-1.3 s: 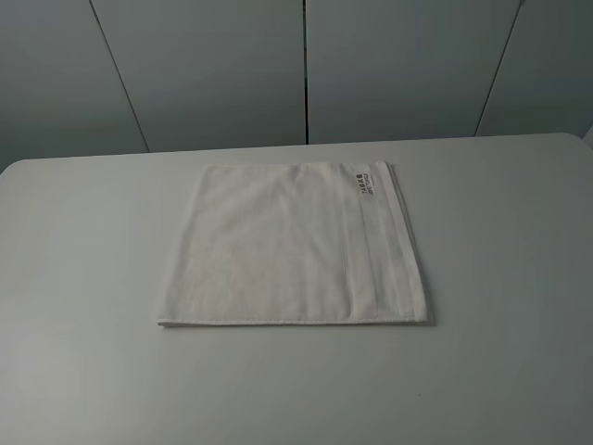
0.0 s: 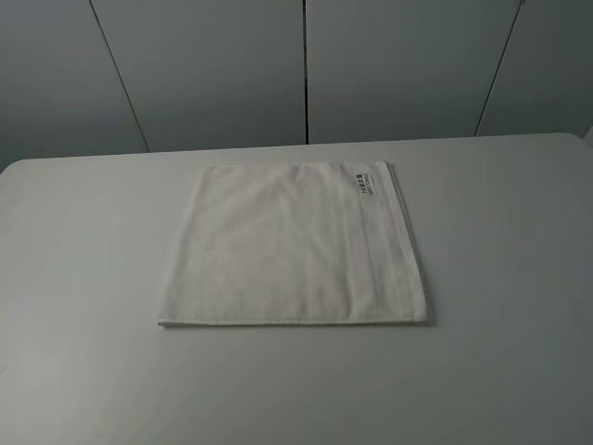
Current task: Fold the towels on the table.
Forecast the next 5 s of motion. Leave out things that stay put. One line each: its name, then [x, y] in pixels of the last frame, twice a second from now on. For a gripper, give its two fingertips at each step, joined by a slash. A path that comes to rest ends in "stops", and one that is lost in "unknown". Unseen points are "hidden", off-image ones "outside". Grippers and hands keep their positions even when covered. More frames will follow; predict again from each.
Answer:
left gripper: outside outside outside [124, 240]/[149, 207] [134, 261]/[156, 223] [142, 299]/[164, 256] [149, 308]/[172, 266] [156, 316]/[180, 275] [159, 319]/[182, 277] stops
right gripper: outside [550, 167]/[540, 137] [492, 219]/[481, 186] [436, 271]/[425, 234] [424, 293]/[414, 253] [417, 298]/[408, 257] [417, 299]/[408, 258] [418, 300]/[409, 259] [423, 322]/[415, 276] [430, 349]/[422, 296] [427, 350]/[419, 297]

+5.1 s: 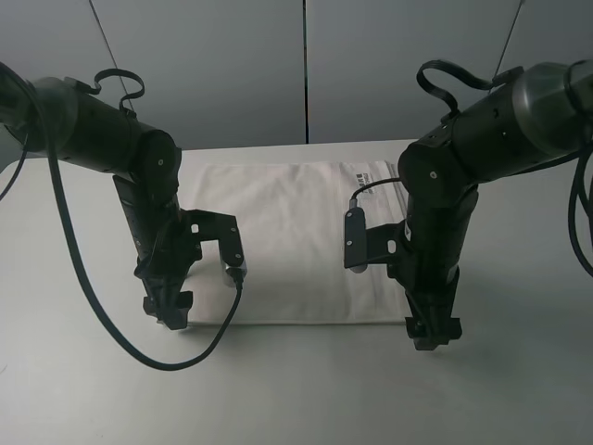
left gripper: [160, 322]/[183, 277] [160, 322]/[183, 277] [161, 322]/[183, 277] [162, 321]/[184, 277] [162, 321]/[184, 277] [162, 321]/[184, 277] [163, 320]/[184, 277] [174, 307]/[185, 284] [183, 296]/[186, 290] stops
right gripper: [425, 349]/[418, 296] [417, 344]/[411, 293] [414, 345]/[409, 293] [410, 339]/[407, 297] [406, 327]/[405, 304] [402, 316]/[402, 306] [400, 309]/[400, 304] [399, 308]/[399, 302] stops

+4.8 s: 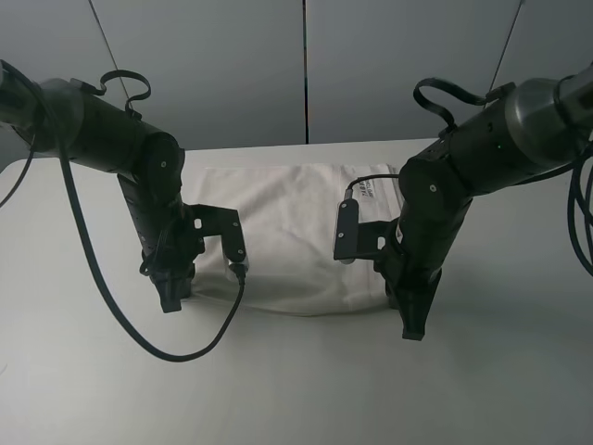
white towel: [295, 241] [292, 239] [290, 237] [285, 226] [285, 216] [283, 211] [291, 226] [292, 228] [291, 215] [287, 196] [286, 192]
left gripper: [183, 296]/[186, 290] [175, 290]/[178, 285] [167, 285]/[170, 279] [160, 261]/[162, 255] [162, 231]/[165, 227] [155, 230]/[158, 224] [163, 254]/[166, 248] [160, 250]/[162, 244] [161, 215]/[163, 209] [159, 182]/[161, 177] [165, 169]/[167, 165]
right gripper: [396, 307]/[396, 301] [400, 297]/[400, 291] [405, 287]/[405, 281] [392, 248]/[392, 243] [385, 209]/[385, 204] [396, 217]/[396, 211] [413, 237]/[413, 232] [412, 231]/[412, 226] [399, 194]/[399, 189] [387, 164]/[387, 159] [383, 163]/[383, 158]

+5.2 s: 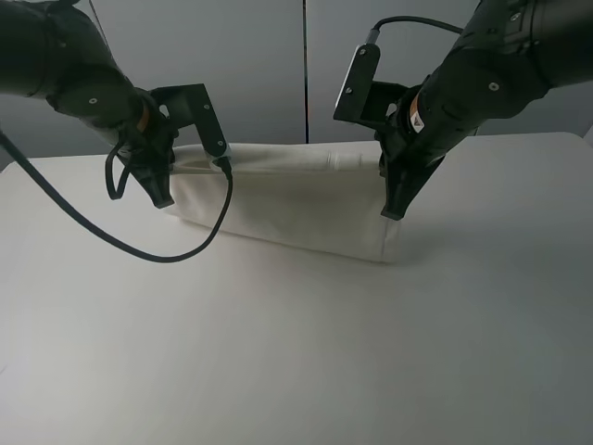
left gripper: [170, 171]/[172, 166] [181, 165]/[183, 161] [186, 168]/[188, 164] [188, 169]/[189, 165] [189, 169]/[191, 163] [193, 174]/[189, 153] [196, 173]/[188, 152] [180, 168]/[177, 147] [135, 162]/[170, 163] [149, 166]/[187, 164] [160, 174]/[199, 169]
right gripper: [383, 170]/[383, 164] [385, 163]/[385, 158] [380, 169]/[380, 163] [374, 183]/[374, 177] [372, 189]/[372, 181] [371, 201]/[382, 175] [373, 205]/[390, 176] [378, 222]/[411, 193] [381, 216]/[437, 203] [383, 215]/[446, 207] [382, 218]/[447, 213]

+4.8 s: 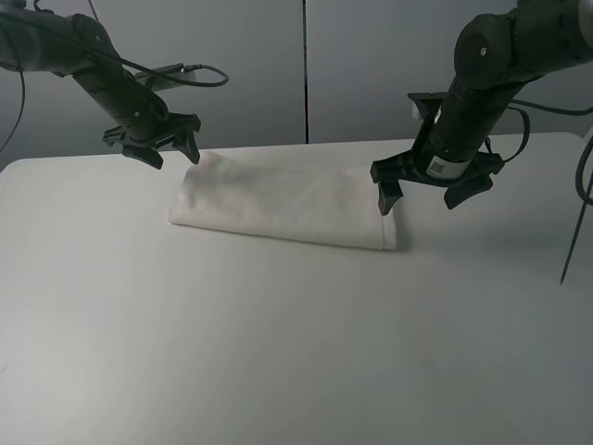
left gripper: [159, 169]/[197, 163] [161, 181]/[200, 176] [163, 193]/[202, 189] [164, 200]/[204, 198] [165, 201]/[203, 200] [165, 203]/[203, 202] stops
right gripper: [385, 215]/[449, 209] [379, 221]/[444, 217] [374, 226]/[439, 226] [371, 226]/[436, 229] [371, 218]/[434, 224] [370, 210]/[433, 219] [364, 211]/[425, 219] [357, 213]/[417, 219] [347, 218]/[406, 222] [354, 219]/[392, 218] [361, 219]/[372, 213]

